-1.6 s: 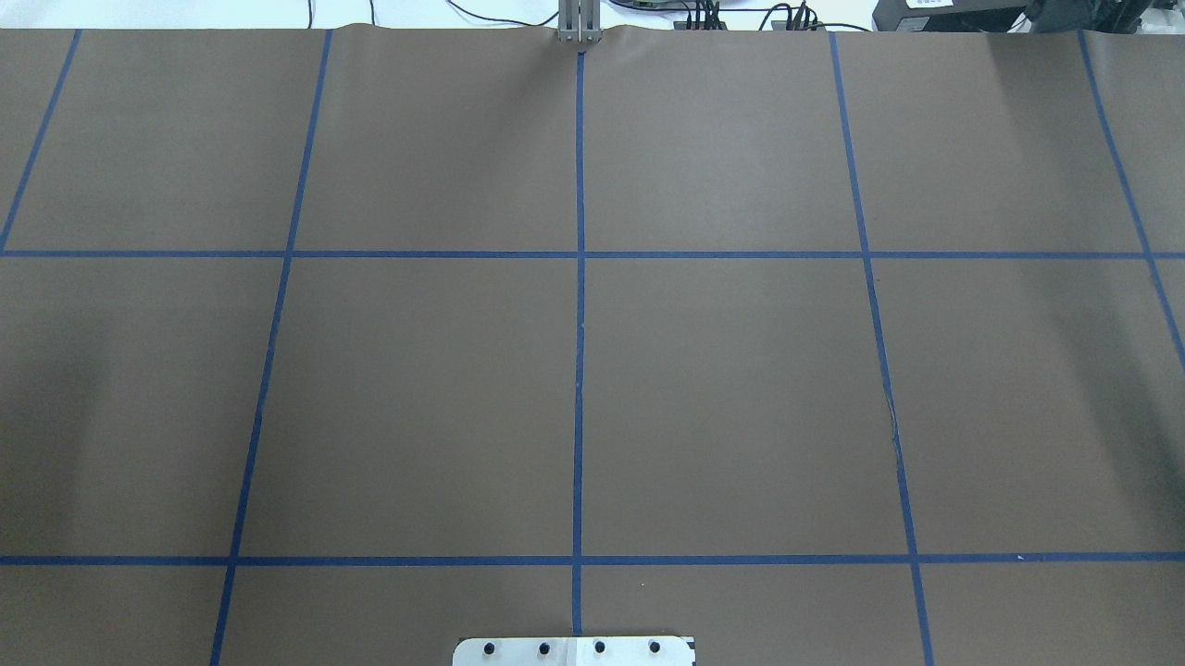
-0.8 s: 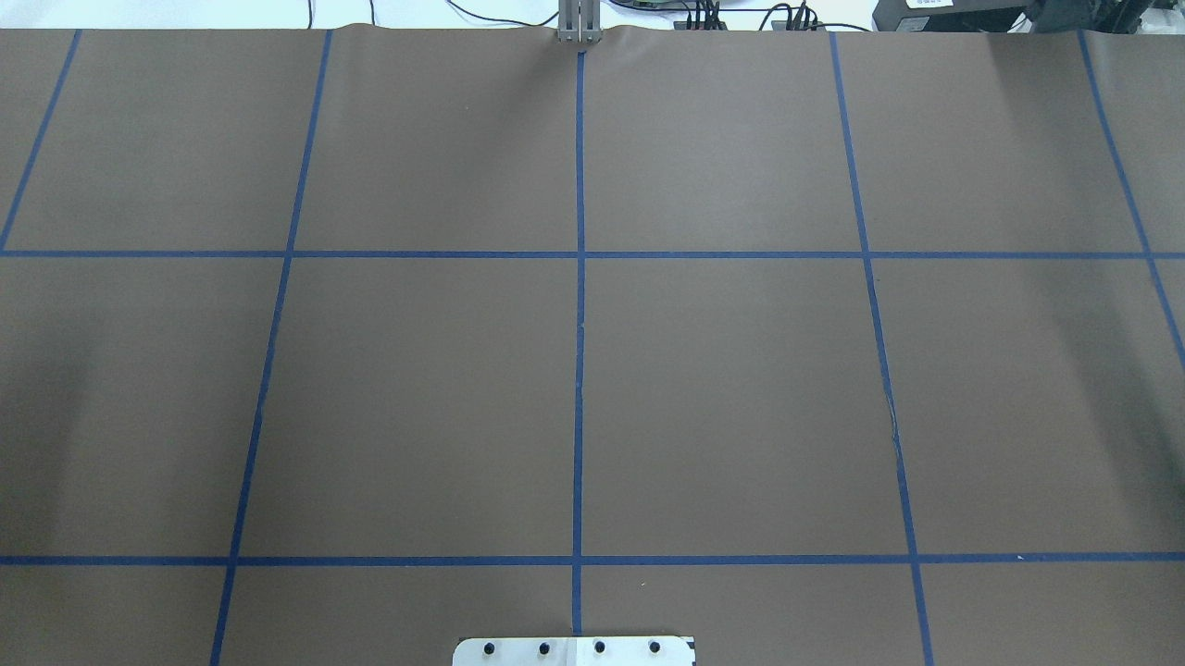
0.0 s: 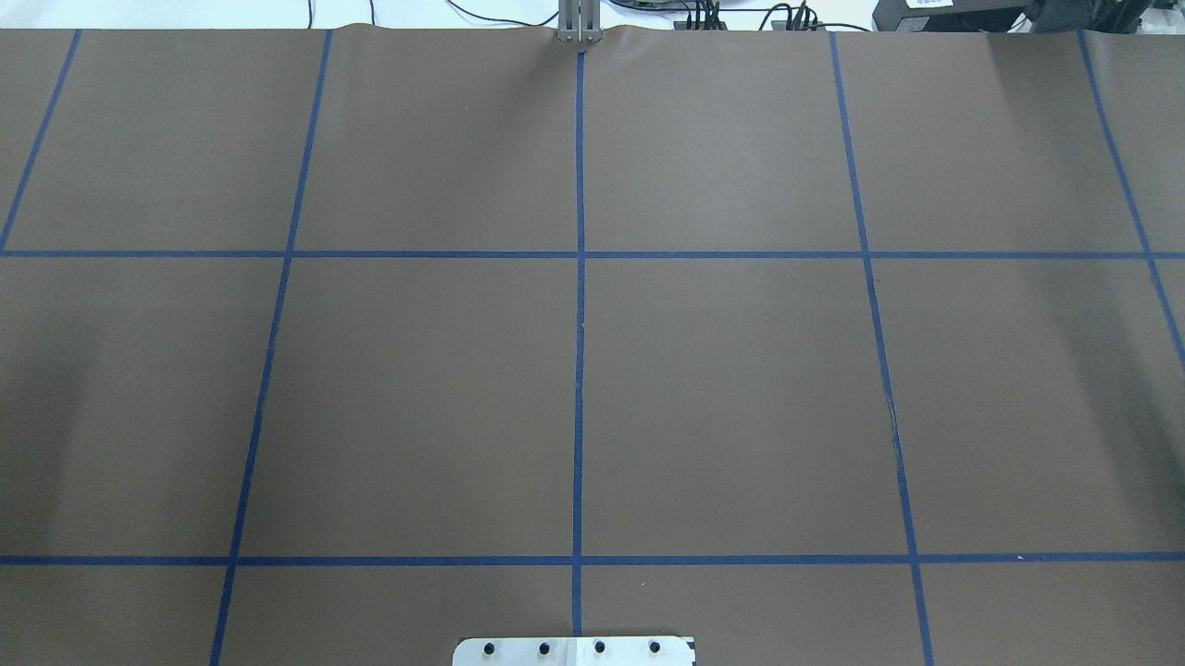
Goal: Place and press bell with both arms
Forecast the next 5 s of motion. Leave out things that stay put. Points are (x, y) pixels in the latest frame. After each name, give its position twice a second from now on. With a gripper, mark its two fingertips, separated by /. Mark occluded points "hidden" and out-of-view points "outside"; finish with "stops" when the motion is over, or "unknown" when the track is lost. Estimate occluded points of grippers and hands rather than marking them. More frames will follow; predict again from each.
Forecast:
blue bell with cream button: hidden hidden hidden hidden hidden hidden hidden hidden (235, 244) (397, 272) (509, 308)
robot's left gripper: outside outside outside outside outside outside outside/(29, 323) (71, 239)/(118, 250) (227, 236)/(276, 243) (389, 267)/(439, 269) (493, 308)/(541, 308)

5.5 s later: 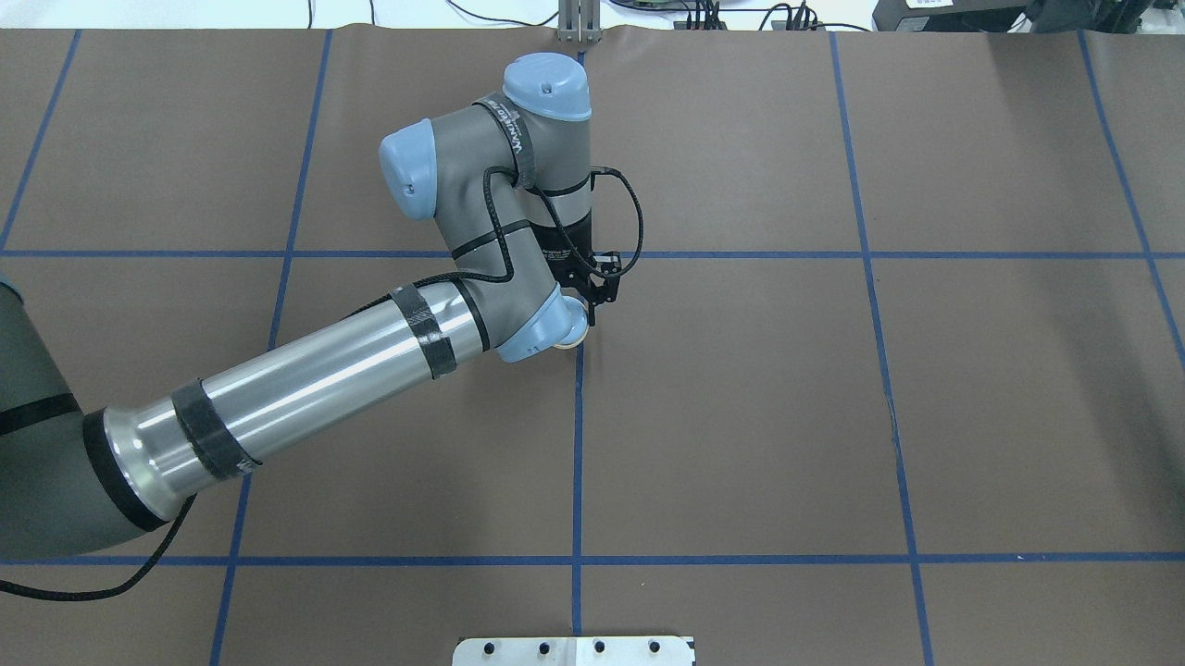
robot's left gripper: (544, 321)/(593, 320) (559, 332)/(608, 331) (565, 339)/(616, 339) (557, 308)/(625, 307) (487, 224)/(562, 217) (250, 196)/(325, 195) outside/(53, 195) outside outside outside outside
robot's right gripper: outside outside outside outside outside (1155, 217)/outside (1020, 218)/(1087, 210) (881, 206)/(951, 211) (756, 235)/(835, 241) (679, 282)/(760, 282) (565, 304)/(644, 309)

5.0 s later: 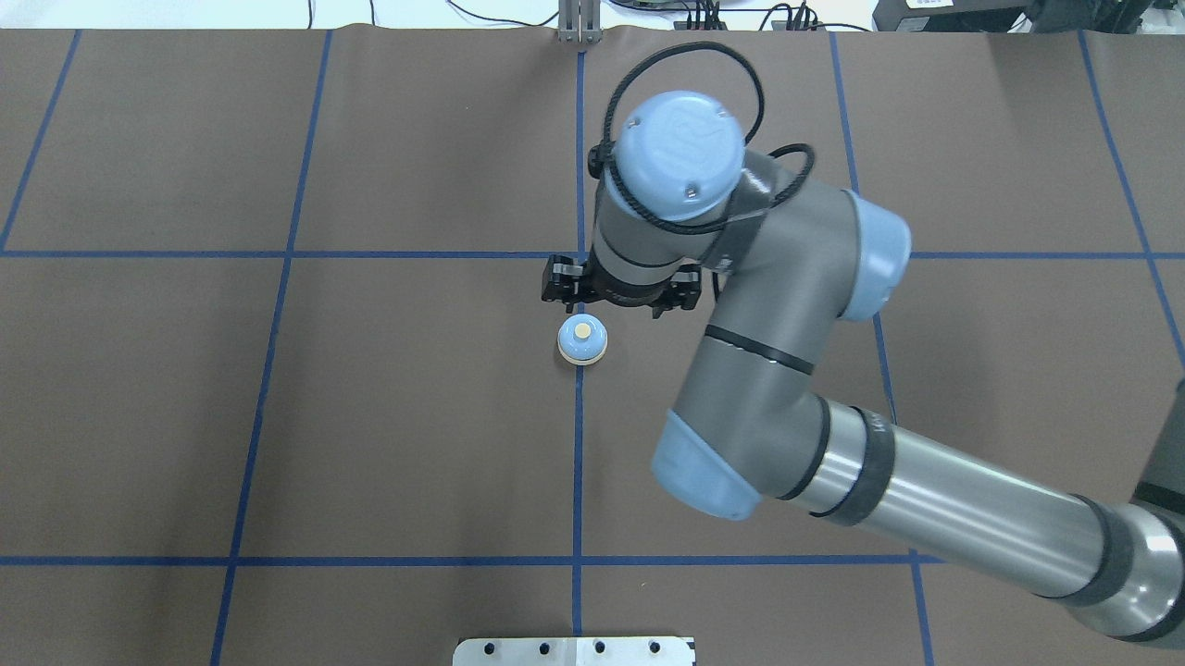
robot's right gripper: (574, 303)/(653, 308) (526, 297)/(599, 301) (550, 307)/(591, 309) (572, 323)/(572, 323) (573, 330)/(573, 330) (580, 331)/(580, 331) (584, 333)/(584, 333) (586, 335)/(586, 335) (585, 338)/(585, 338) (576, 312)/(581, 312) (663, 239)/(720, 237)

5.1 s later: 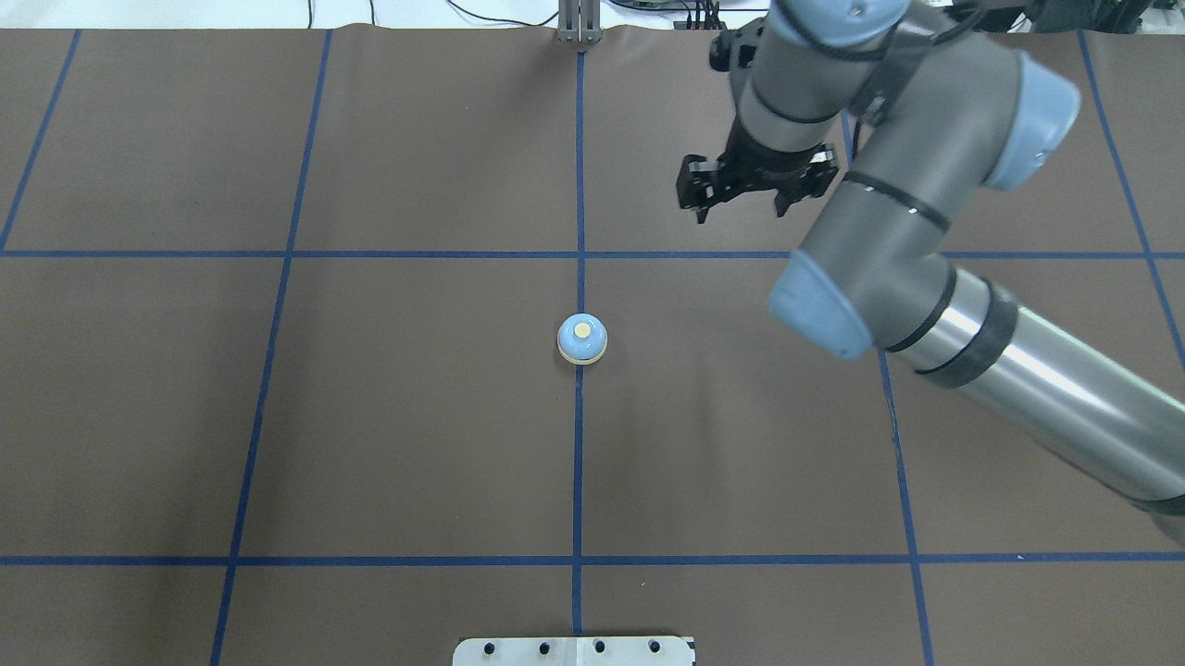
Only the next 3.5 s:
robot's right gripper: (701, 218)/(768, 213) (987, 139)/(1061, 120) outside outside outside stops

